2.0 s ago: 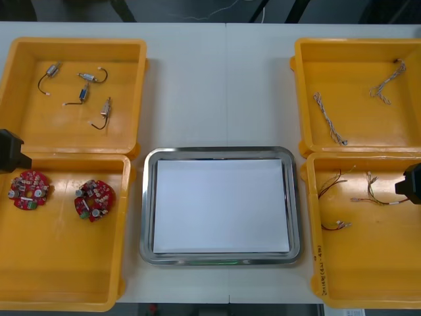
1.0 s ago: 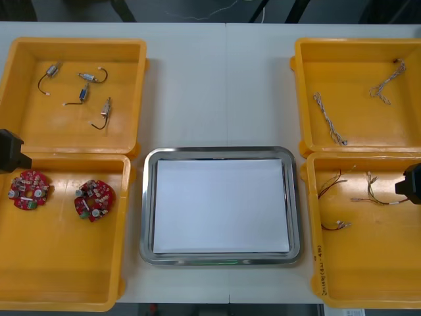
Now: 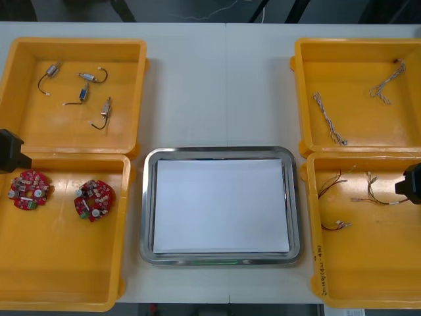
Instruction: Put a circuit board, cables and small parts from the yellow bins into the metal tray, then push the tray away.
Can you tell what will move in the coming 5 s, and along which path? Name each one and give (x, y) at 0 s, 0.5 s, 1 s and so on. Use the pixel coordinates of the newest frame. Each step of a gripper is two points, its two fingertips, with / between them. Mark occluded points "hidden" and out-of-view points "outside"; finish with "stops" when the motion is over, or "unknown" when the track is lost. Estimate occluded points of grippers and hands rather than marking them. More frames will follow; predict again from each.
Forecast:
left gripper: (23, 142)/(31, 163) (23, 142)/(31, 163) (23, 142)/(31, 163) (23, 142)/(31, 163) (23, 142)/(31, 163) (22, 145)/(30, 166) (26, 165)/(33, 180) (26, 175)/(35, 187) (28, 180)/(38, 190) (32, 186)/(41, 195) (34, 190)/(43, 199)
right gripper: (396, 189)/(404, 174) (396, 189)/(404, 174) (396, 189)/(404, 174) (396, 189)/(404, 174) (396, 188)/(404, 173) (408, 180)/(415, 165) (408, 174)/(416, 159) (389, 178)/(399, 161) (382, 186)/(385, 174) (387, 203)/(370, 180) (376, 205)/(361, 182)

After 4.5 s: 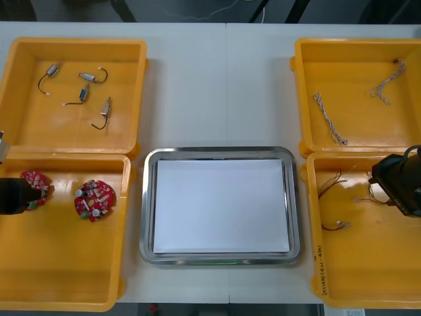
round red circuit board: (29, 190) (29, 190) (29, 190) (29, 190) (29, 190) (30, 189) (32, 188) (31, 190) (20, 181) (13, 176) (24, 178)
red, black and yellow cable: (389, 193) (389, 193) (389, 193) (389, 193) hidden hidden (387, 198) (390, 209) (382, 216) (369, 223) (369, 223)
left gripper: (32, 186)/(41, 195) (34, 190)/(43, 199) (37, 194)/(46, 204) (39, 198)/(48, 208) (39, 199)/(48, 209) (40, 201)/(47, 210) (37, 202)/(41, 207) (35, 203)/(39, 208) (24, 195)/(27, 199) (15, 191)/(18, 195) (26, 196)/(29, 200)
right gripper: (387, 203)/(370, 180) (376, 205)/(361, 182) (364, 207)/(352, 184) (359, 204)/(350, 188) (356, 198)/(352, 191) (359, 200)/(355, 192) (369, 204)/(365, 197) (376, 223)/(372, 216) (371, 232)/(366, 224) (376, 242)/(360, 215) (391, 240)/(374, 213)

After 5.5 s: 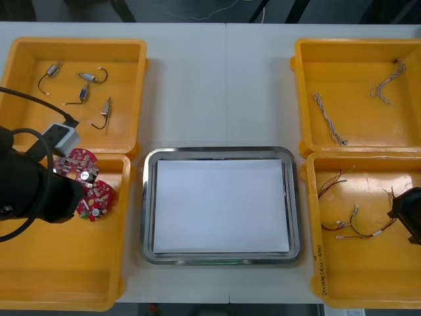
round red circuit board: (73, 174) (108, 177) (141, 189) (169, 202) (170, 218) (173, 221) stops
red, black and yellow cable: (369, 223) (369, 223) (369, 223) (369, 223) (369, 223) (369, 223) (369, 223) (376, 225) (400, 224) (402, 197) (399, 183)
left gripper: (81, 189)/(84, 194) (122, 189)/(125, 194) (155, 202)/(158, 207) (182, 216)/(184, 221) (183, 230)/(186, 235) (185, 234)/(188, 239) (186, 234)/(189, 241) (186, 233)/(190, 242) (186, 224)/(190, 235) (177, 196)/(179, 211) (138, 169)/(140, 188)
right gripper: (410, 240)/(389, 214) (405, 237)/(385, 213) (396, 237)/(378, 213) (389, 238)/(372, 214) (386, 241)/(369, 217) (380, 242)/(365, 222) (378, 239)/(369, 226) (383, 238)/(379, 232) (415, 237)/(411, 231) (419, 207)/(416, 201) (415, 191)/(412, 184)

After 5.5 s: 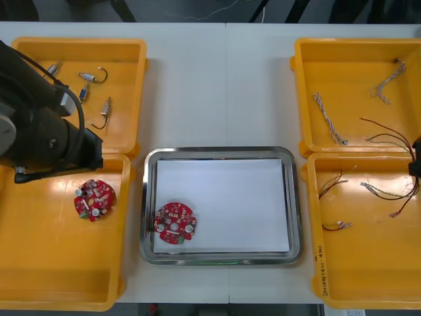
red, black and yellow cable: (397, 169) (349, 178) (305, 186) (280, 196) (271, 209) (261, 221) (253, 227) (247, 230) (246, 229) stops
left gripper: (100, 142)/(101, 164) (66, 124)/(68, 146) (39, 110)/(44, 133) (41, 105)/(46, 126) (60, 94)/(64, 113) (79, 84)/(83, 101) (93, 85)/(97, 99) (104, 93)/(110, 106) (107, 100)/(114, 111) (107, 104)/(113, 111) (103, 106)/(109, 111)
right gripper: (410, 174)/(409, 166) (363, 176)/(360, 169) (318, 181)/(315, 174) (291, 190)/(289, 184) (278, 202)/(277, 196) (265, 214)/(264, 208) (256, 220)/(255, 214) (249, 221)/(249, 215) (247, 220)/(247, 214) (246, 220)/(247, 209) (250, 212)/(251, 197)

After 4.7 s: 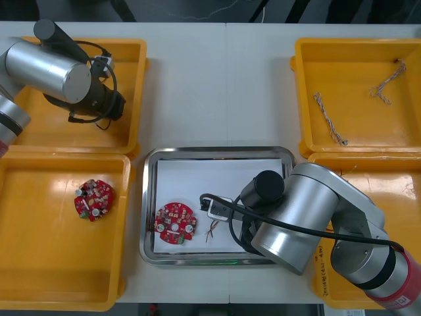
small silver solenoid with black lead: (108, 113) (100, 115) (92, 117) (67, 101) (59, 109) (83, 124) (121, 146) (150, 165) (165, 176) (172, 182) (173, 183)
left gripper: (108, 105)/(113, 110) (100, 107)/(106, 111) (92, 108)/(98, 113) (70, 92)/(76, 96) (63, 99)/(69, 103) (87, 114)/(93, 118) (122, 136)/(129, 139) (150, 155)/(156, 158) (163, 168)/(170, 171) (170, 176)/(177, 177) (168, 176)/(181, 180)
right gripper: (245, 221)/(247, 207) (253, 207)/(254, 191) (261, 194)/(261, 174) (301, 151)/(289, 136) (352, 122)/(336, 107) (381, 108)/(366, 97) (396, 105)/(383, 96) (397, 114)/(384, 108) (390, 112)/(376, 108) (376, 100)/(363, 97) (359, 96)/(346, 95)

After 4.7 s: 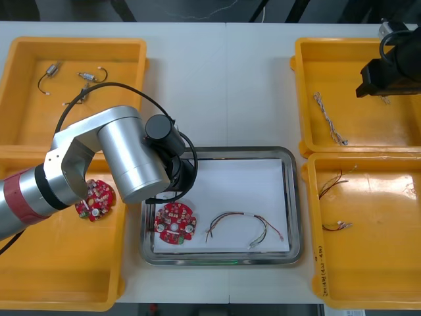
twisted white and blue cable: (329, 120) (329, 120) (329, 120) (329, 120) (329, 120) (329, 120) (329, 120) (328, 121) (330, 120) (360, 113) (383, 79)
left gripper: (171, 178)/(178, 179) (166, 173)/(181, 178) (153, 157)/(171, 163) (113, 128)/(133, 133) (82, 115)/(105, 118) (51, 102)/(78, 102) (39, 89)/(67, 89) (47, 79)/(72, 78) (63, 78)/(85, 77) (71, 86)/(89, 87) (76, 92)/(91, 93)
right gripper: (370, 95)/(357, 93) (351, 98)/(339, 98) (335, 105)/(324, 107) (331, 107)/(319, 110) (329, 109)/(317, 112) (328, 110)/(316, 114) (325, 110)/(317, 113) (323, 110)/(318, 113) (327, 111)/(323, 113) (359, 100)/(355, 102) (383, 66)/(379, 68)

